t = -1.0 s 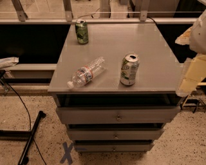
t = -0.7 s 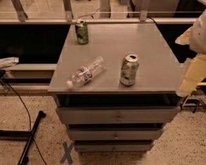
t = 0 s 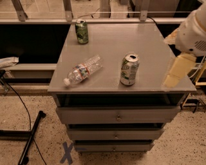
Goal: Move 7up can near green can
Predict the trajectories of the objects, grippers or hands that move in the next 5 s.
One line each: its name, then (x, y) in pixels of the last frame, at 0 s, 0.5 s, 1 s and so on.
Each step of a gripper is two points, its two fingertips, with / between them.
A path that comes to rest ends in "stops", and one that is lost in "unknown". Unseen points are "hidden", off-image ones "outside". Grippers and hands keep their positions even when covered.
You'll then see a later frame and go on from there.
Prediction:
silver 7up can: (129, 69) (129, 69) (129, 69) (129, 68) (128, 65) (128, 59) (125, 48) (118, 35) (119, 28) (110, 32) (104, 33)
robot gripper: (165, 87)/(164, 41) (147, 83)/(149, 46) (129, 78)/(133, 51) (125, 74)/(128, 55) (124, 70)/(127, 60) (124, 63)/(127, 53) (121, 52)/(124, 43) (114, 38)/(117, 30) (115, 33)/(118, 24) (106, 35)/(110, 27) (99, 36)/(104, 28)

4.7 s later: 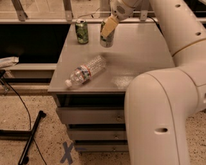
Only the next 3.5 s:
silver 7up can: (107, 33) (102, 33) (97, 34) (94, 36) (94, 37) stops
robot gripper: (103, 36)/(107, 28) (97, 36)/(102, 29) (92, 36)/(97, 29) (89, 38)/(95, 31) (87, 39)/(94, 31) (86, 40)/(93, 26) (96, 35)/(102, 19) (105, 30)/(111, 15)

